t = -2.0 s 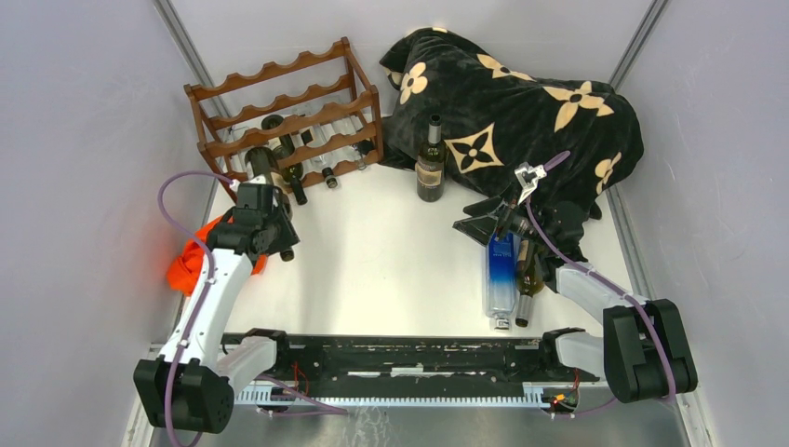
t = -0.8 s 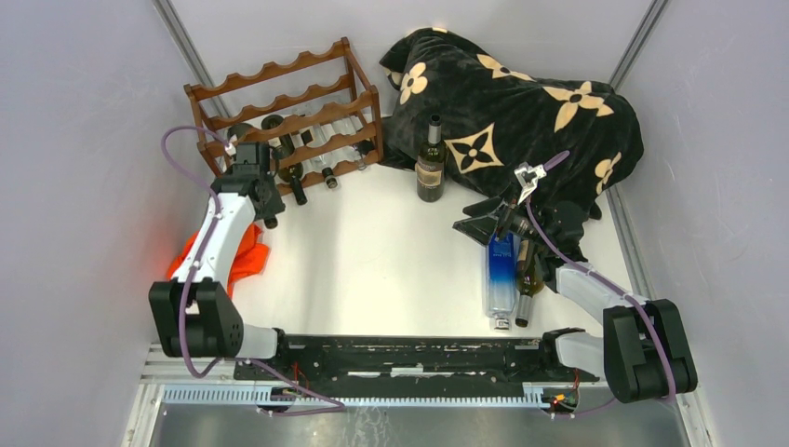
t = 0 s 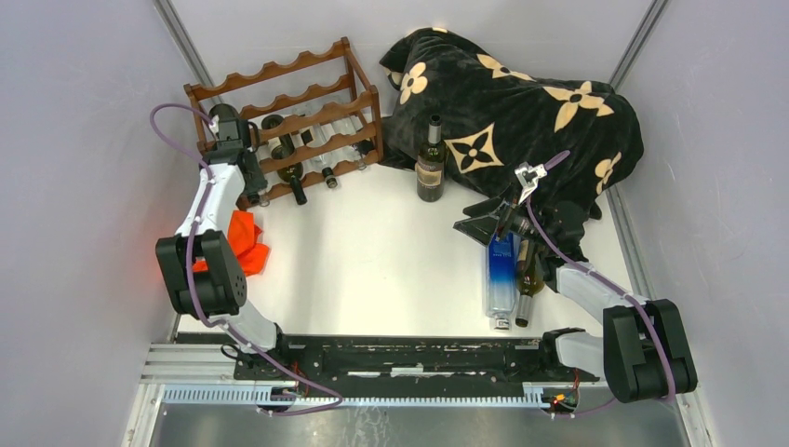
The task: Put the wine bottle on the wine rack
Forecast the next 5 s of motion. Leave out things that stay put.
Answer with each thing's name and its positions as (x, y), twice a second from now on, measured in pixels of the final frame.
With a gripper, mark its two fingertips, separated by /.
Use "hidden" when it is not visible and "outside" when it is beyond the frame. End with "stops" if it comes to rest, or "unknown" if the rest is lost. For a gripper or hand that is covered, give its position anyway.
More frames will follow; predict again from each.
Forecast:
robot's left gripper: (247, 193)/(257, 189) (244, 187)/(255, 184) (244, 185)/(254, 181) (244, 183)/(254, 179) (242, 178)/(257, 174) (239, 174)/(253, 169) (241, 175)/(251, 172) (242, 182)/(252, 178) (239, 181)/(249, 177) stops

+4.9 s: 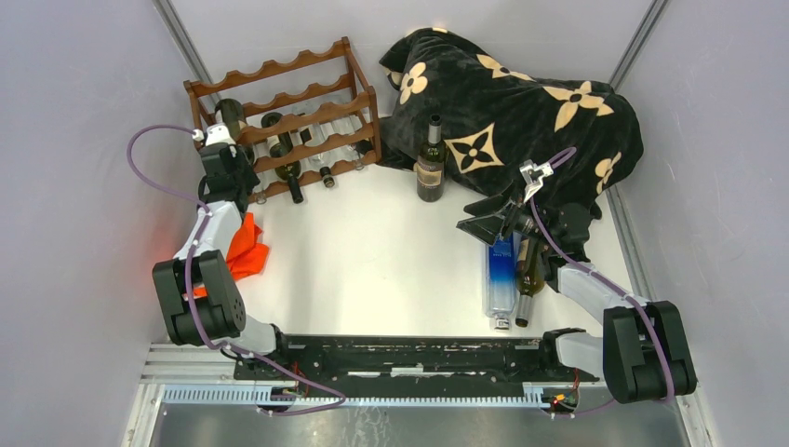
robot's left gripper: (239, 175)/(249, 171) (238, 171)/(248, 168) (238, 170)/(248, 166) (228, 165)/(244, 158) (220, 167)/(237, 159) (225, 176)/(245, 166) (238, 189)/(269, 175) (280, 184)/(302, 177) (335, 115)/(365, 115) (344, 90)/(373, 88) (358, 95)/(379, 92)
robot's right gripper: (458, 221)/(465, 206) (458, 221)/(465, 206) (458, 221)/(466, 205) (459, 221)/(466, 205) (459, 220)/(466, 205) (460, 221)/(468, 202) (466, 217)/(480, 183) (471, 259)/(473, 218) (473, 267)/(475, 229) stops

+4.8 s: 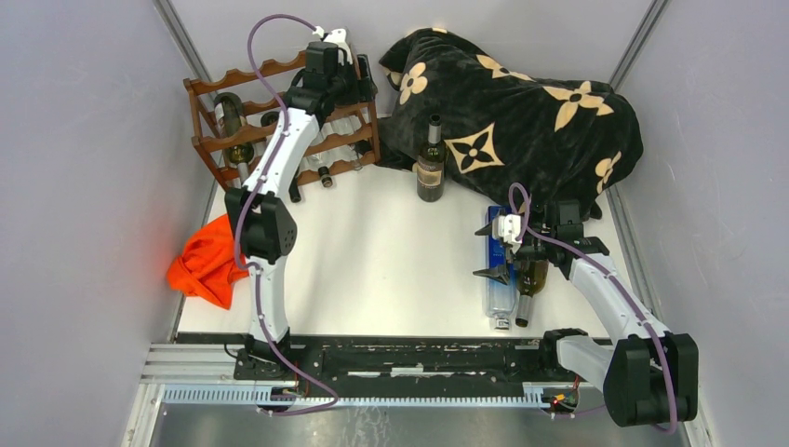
olive wine bottle with brown label: (430, 165) (430, 165) (430, 165) (430, 165) (430, 165) (430, 165) (430, 165) (429, 170) (415, 194) (401, 227) (404, 234)
robot's left gripper: (352, 93)/(376, 90) (363, 94)/(381, 92) (365, 97)/(381, 95) (373, 107)/(387, 106) (371, 110)/(397, 110) (396, 131)/(424, 139) (416, 130)/(444, 143) (435, 132)/(444, 136) (403, 162)/(413, 164) (366, 206)/(374, 204) (363, 206)/(369, 203)
robot's right gripper: (474, 271)/(476, 233) (474, 271)/(475, 234) (474, 271)/(475, 234) (474, 271)/(476, 233) (474, 272)/(475, 233) (474, 272)/(475, 233) (474, 272)/(475, 233) (474, 271)/(476, 233) (474, 272)/(475, 233) (437, 262)/(435, 222) (414, 259)/(419, 223)

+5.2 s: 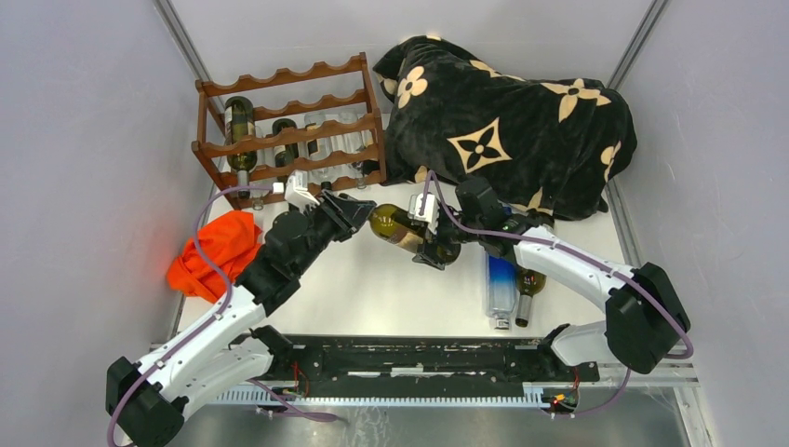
olive wine bottle with brown label: (408, 231) (425, 241) (438, 254) (443, 252) (441, 255) (441, 253) (441, 254) (437, 252) (414, 244) (357, 225) (314, 215)
robot's left gripper: (368, 205)/(373, 201) (376, 211)/(389, 204) (364, 219)/(390, 217) (400, 256)/(417, 260) (417, 273)/(430, 277) (415, 274)/(426, 279) (418, 277)/(423, 279) (413, 279)/(417, 281) (386, 280)/(392, 282) (337, 261)/(347, 261) (302, 254)/(314, 253)
robot's right gripper: (413, 259)/(418, 223) (429, 262)/(432, 231) (456, 269)/(453, 236) (468, 253)/(456, 222) (467, 254)/(452, 224) (471, 253)/(457, 223) (471, 254)/(457, 224) (467, 254)/(454, 217) (466, 252)/(456, 209) (469, 249)/(475, 210) (470, 242)/(479, 205)

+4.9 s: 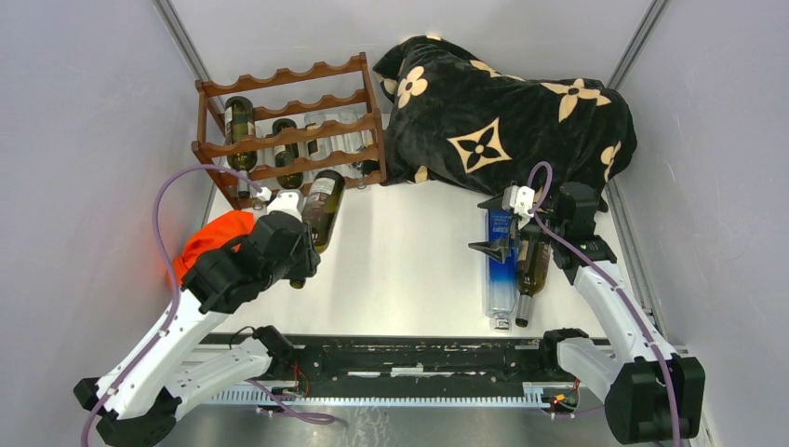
olive wine bottle with brown label: (318, 217) (293, 202) (278, 192) (272, 186) (268, 178) (271, 168) (274, 162) (275, 156) (275, 151) (275, 145) (274, 142)
robot's left gripper: (306, 257)/(317, 257) (278, 239)/(289, 236) (280, 228)/(290, 225) (275, 224)/(285, 221) (272, 214)/(282, 210) (275, 204)/(284, 200) (277, 198)/(287, 194) (277, 191)/(286, 188) (277, 186)/(286, 183) (276, 180)/(285, 177) (277, 177)/(285, 174)

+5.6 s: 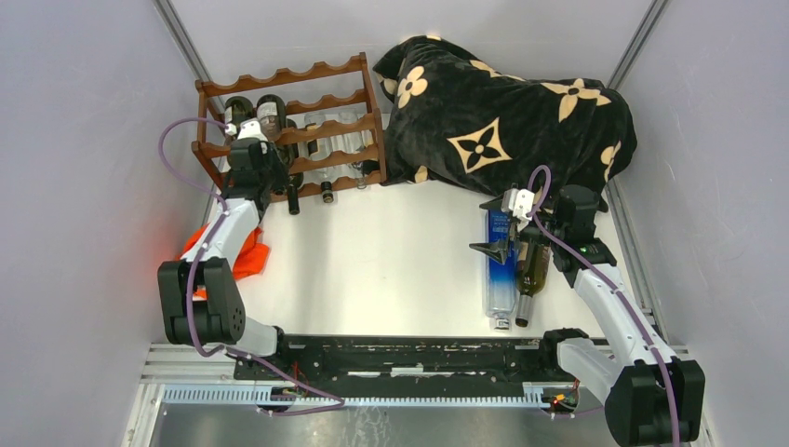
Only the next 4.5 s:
robot's left gripper: (275, 172)/(284, 168) (275, 167)/(284, 164) (276, 163)/(285, 160) (274, 161)/(287, 157) (270, 160)/(287, 155) (262, 161)/(283, 154) (264, 171)/(294, 161) (312, 214)/(332, 208) (358, 254)/(375, 256) (358, 248)/(375, 248)
robot's right gripper: (470, 243)/(480, 206) (470, 244)/(480, 206) (471, 244)/(480, 206) (471, 244)/(481, 207) (471, 245)/(481, 207) (471, 244)/(481, 206) (473, 245)/(483, 206) (484, 250)/(497, 213) (483, 239)/(508, 219) (488, 231)/(521, 224)

